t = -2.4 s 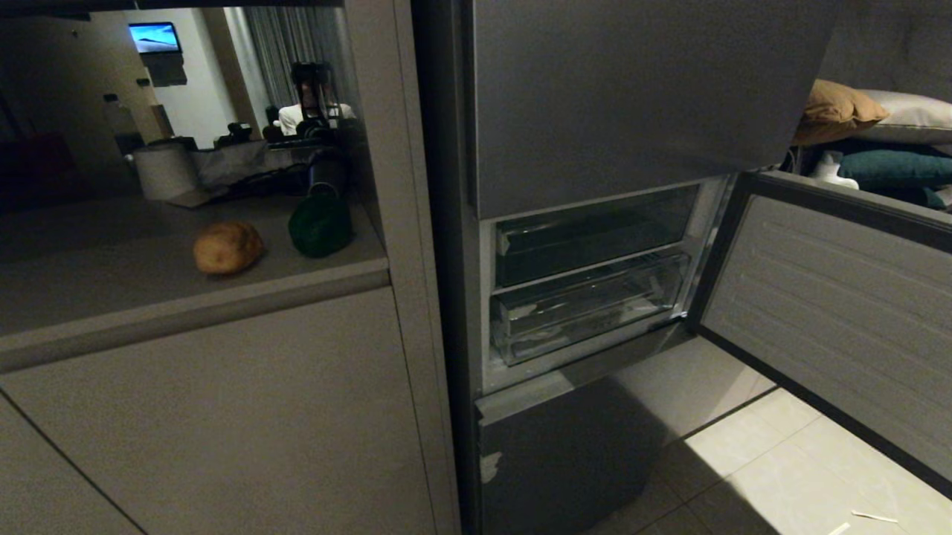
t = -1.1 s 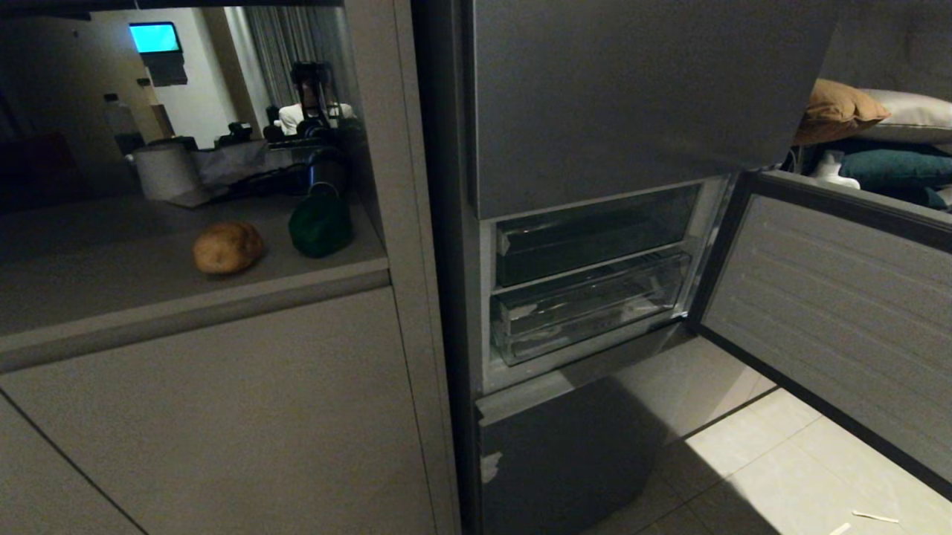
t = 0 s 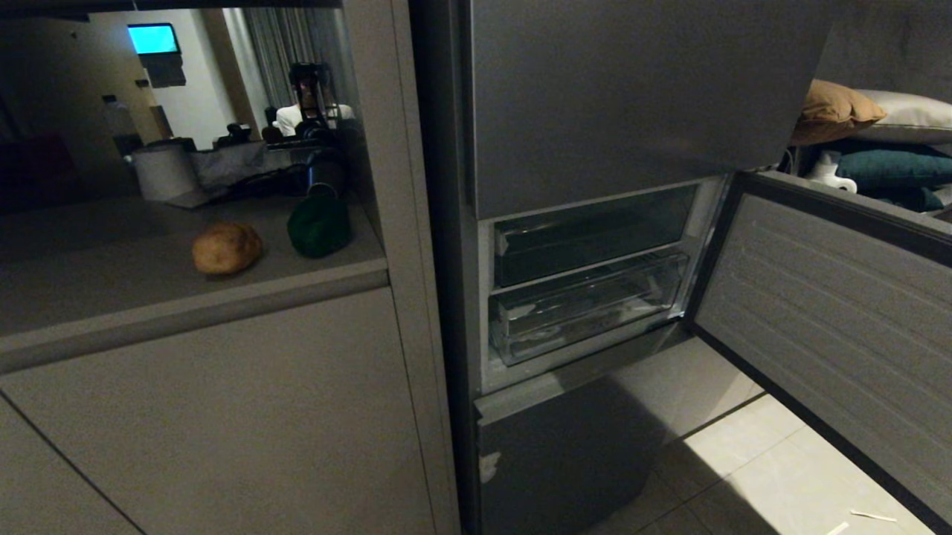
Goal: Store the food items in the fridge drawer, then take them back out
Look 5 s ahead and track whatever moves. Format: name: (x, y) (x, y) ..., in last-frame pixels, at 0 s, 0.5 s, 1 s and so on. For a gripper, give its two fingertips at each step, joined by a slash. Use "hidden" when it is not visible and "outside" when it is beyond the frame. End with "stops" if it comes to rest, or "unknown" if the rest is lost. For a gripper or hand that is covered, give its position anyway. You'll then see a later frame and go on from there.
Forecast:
gray middle fridge door: (869, 330) (865, 341) (861, 347) (860, 349) (861, 347) (863, 342) (864, 338) stops

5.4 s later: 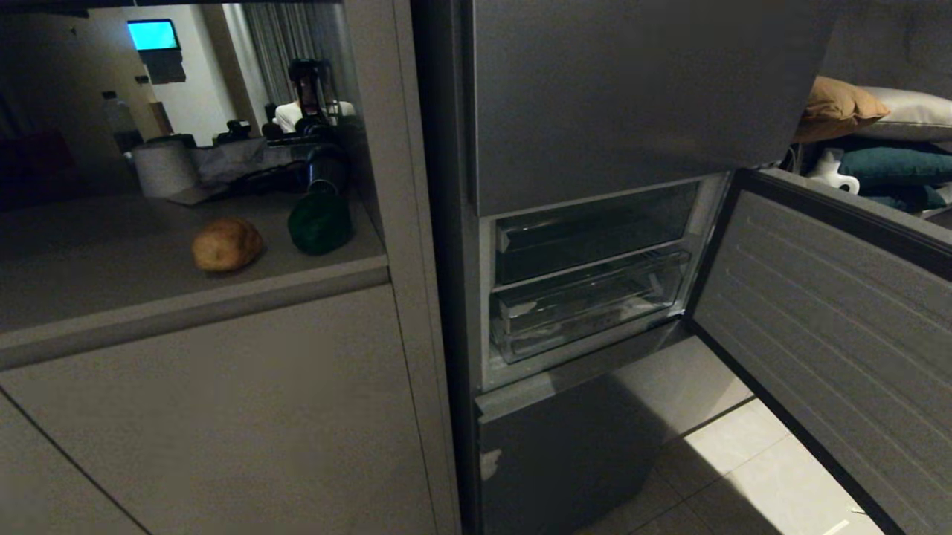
gray middle fridge door: (866, 334) (855, 351) (830, 368) (794, 376) (726, 369) (669, 336) (636, 308) (622, 290) stops
robot's right gripper: outside outside outside (945, 404)/(945, 405) (788, 413)/(788, 413) (672, 322)/(674, 323) (582, 263)/(583, 263) (606, 273)/(607, 274) (787, 308)/(788, 308) outside outside

